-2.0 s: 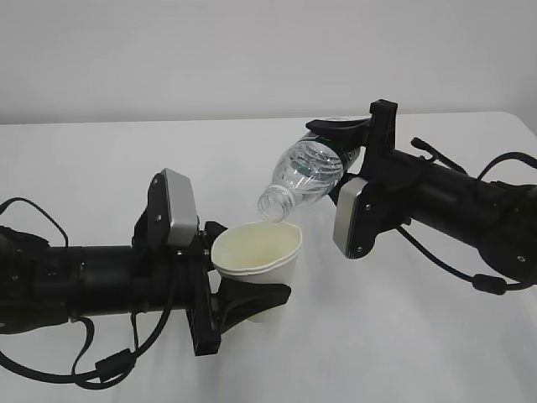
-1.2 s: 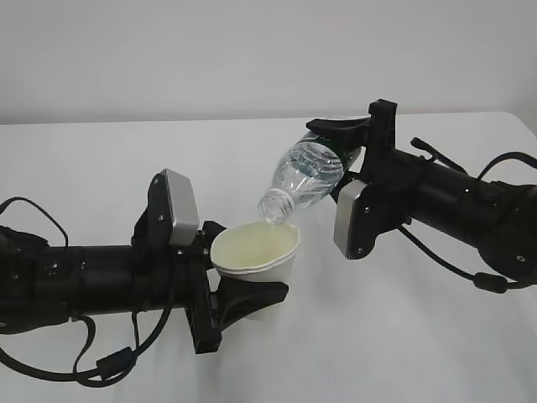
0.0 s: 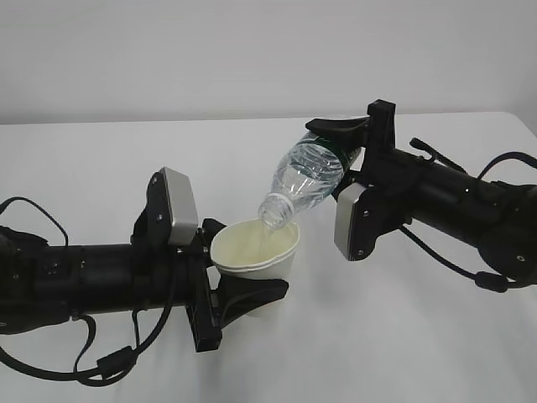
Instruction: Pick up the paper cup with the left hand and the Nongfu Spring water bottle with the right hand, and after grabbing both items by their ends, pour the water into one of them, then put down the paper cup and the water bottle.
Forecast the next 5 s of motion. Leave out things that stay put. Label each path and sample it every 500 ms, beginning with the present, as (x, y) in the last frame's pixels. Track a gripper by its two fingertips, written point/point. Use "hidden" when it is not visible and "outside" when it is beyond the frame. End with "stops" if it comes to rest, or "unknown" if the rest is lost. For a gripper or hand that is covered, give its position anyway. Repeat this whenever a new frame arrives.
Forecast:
white paper cup: (255, 265) (255, 265) (255, 265) (255, 265) (255, 267) (255, 271) (255, 273) stops
robot's left gripper: (269, 252)/(282, 285) (269, 252)/(282, 284) (269, 252)/(282, 284) (269, 252)/(282, 284) (269, 252)/(282, 284) (268, 258)/(280, 290) (267, 261)/(279, 294) stops

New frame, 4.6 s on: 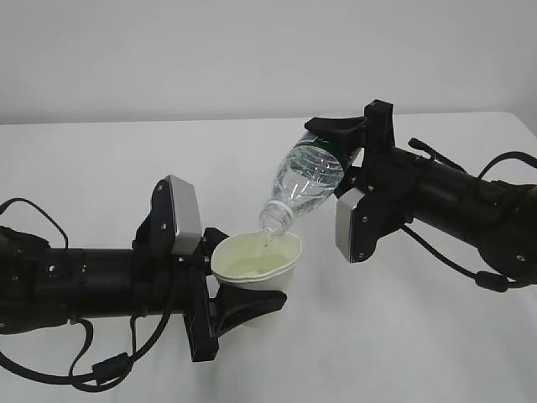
clear water bottle with green label: (314, 171) (314, 171) (314, 162) (314, 162) (314, 162) (313, 162) (313, 161) (313, 161) (314, 157) (318, 153) (322, 149)
robot's right gripper: (313, 157)/(313, 125) (313, 157)/(314, 125) (314, 147)/(315, 115) (314, 147)/(315, 115) (314, 147)/(315, 114) (314, 146)/(315, 113) (314, 146)/(315, 113) (313, 147)/(314, 114) (312, 147)/(315, 113) (314, 152)/(321, 116) (317, 152)/(328, 116)

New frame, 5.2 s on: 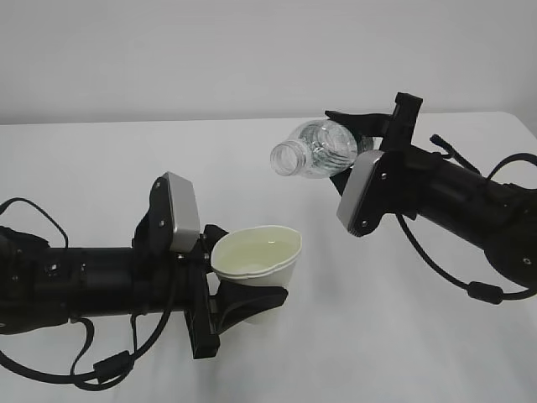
clear water bottle with green label: (326, 148) (334, 136) (343, 128) (355, 122) (367, 120) (375, 115) (382, 112) (391, 112) (394, 117) (384, 139) (381, 149)
robot's right gripper: (319, 153)/(332, 117) (323, 148)/(341, 114) (326, 145)/(347, 112) (335, 147)/(361, 119) (344, 153)/(372, 129) (345, 150)/(374, 131) (351, 146)/(381, 130) (358, 144)/(389, 131) (360, 151)/(391, 140) (355, 168)/(384, 158) (352, 182)/(381, 173)

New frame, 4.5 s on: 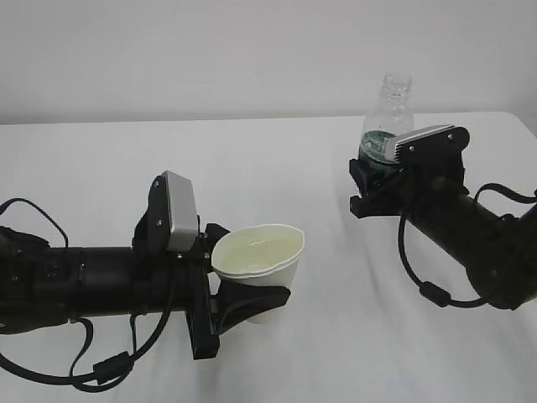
white paper cup: (258, 271) (258, 271) (258, 271) (258, 271) (258, 271) (258, 271) (258, 270) (258, 266) (253, 251) (245, 230) (231, 208)
clear water bottle with green label: (384, 139) (381, 149) (378, 159) (374, 169) (375, 170) stops
robot's left gripper: (272, 258)/(284, 291) (272, 258)/(284, 291) (272, 258)/(284, 291) (272, 258)/(284, 291) (272, 258)/(284, 291) (272, 258)/(284, 291) (272, 257)/(284, 290) (271, 253)/(283, 284) (266, 239)/(281, 269) (254, 216)/(271, 242) (238, 198)/(259, 219)
robot's right gripper: (356, 168)/(385, 158) (353, 181)/(381, 172) (352, 188)/(379, 179) (350, 195)/(378, 186) (351, 195)/(378, 188) (347, 194)/(381, 185) (349, 200)/(384, 190) (359, 204)/(395, 194) (370, 214)/(409, 204) (372, 221)/(411, 212) (372, 221)/(411, 212)

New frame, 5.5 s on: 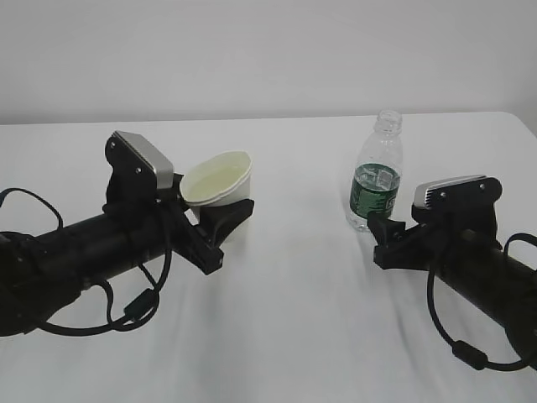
white paper cup: (220, 196) (199, 184) (167, 171) (133, 160) (105, 151) (89, 148) (72, 148) (57, 152) (63, 171) (69, 190) (72, 199)
robot's left gripper: (226, 186)/(248, 205) (205, 177)/(228, 193) (172, 165)/(196, 178) (136, 157)/(161, 167) (106, 150)/(133, 158) (89, 147)/(118, 153) (70, 149)/(100, 154) (54, 148)/(84, 153) (61, 168)/(90, 173) (68, 192)/(96, 197) (70, 196)/(98, 201)

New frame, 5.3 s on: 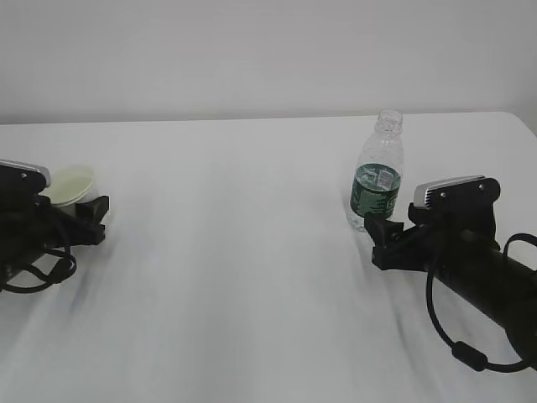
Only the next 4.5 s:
robot's left gripper: (69, 196)/(103, 202) (65, 202)/(107, 209) (51, 210)/(95, 217) (40, 224)/(84, 231) (27, 213)/(73, 220) outside/(48, 189) outside/(12, 148) outside outside outside
robot's right gripper: (370, 221)/(407, 212) (370, 221)/(407, 212) (370, 221)/(407, 212) (371, 211)/(409, 202) (377, 208)/(417, 199) (392, 212)/(434, 202) (412, 203)/(458, 191) (438, 184)/(488, 172) (470, 176)/(524, 163) (498, 166)/outside

